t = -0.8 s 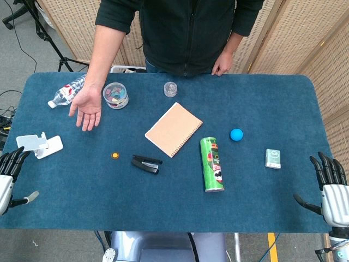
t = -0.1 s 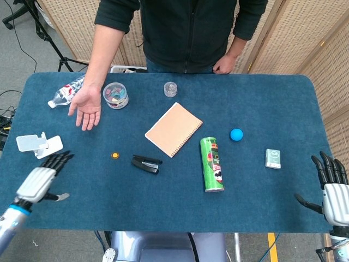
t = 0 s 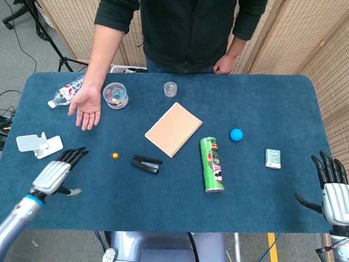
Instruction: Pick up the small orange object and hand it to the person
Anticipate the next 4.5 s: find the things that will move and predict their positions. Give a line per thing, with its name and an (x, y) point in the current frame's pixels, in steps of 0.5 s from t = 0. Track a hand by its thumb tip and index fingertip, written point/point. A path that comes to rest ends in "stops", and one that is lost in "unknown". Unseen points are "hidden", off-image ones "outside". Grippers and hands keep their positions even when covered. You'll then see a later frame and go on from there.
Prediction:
small orange cap-like object: (115, 156) (115, 156) (115, 156) (115, 156) (114, 156) (118, 158) (124, 159) (104, 139) (72, 123) (82, 124)
left robot hand: (81, 190)/(88, 152) (100, 174)/(107, 148) (116, 160)/(122, 146) (115, 161)/(120, 149) (114, 161)/(117, 152) (116, 163)/(120, 156) (122, 164)/(128, 157) (104, 145)/(107, 135) (73, 129)/(75, 118) (81, 131)/(81, 106)
human hand on the left: (69, 114)/(77, 126) (69, 114)/(77, 125) (69, 115)/(77, 126) (69, 117)/(76, 128) (67, 117)/(75, 128) (67, 117)/(75, 128) (68, 119)/(76, 129) (69, 121)/(77, 132) stops

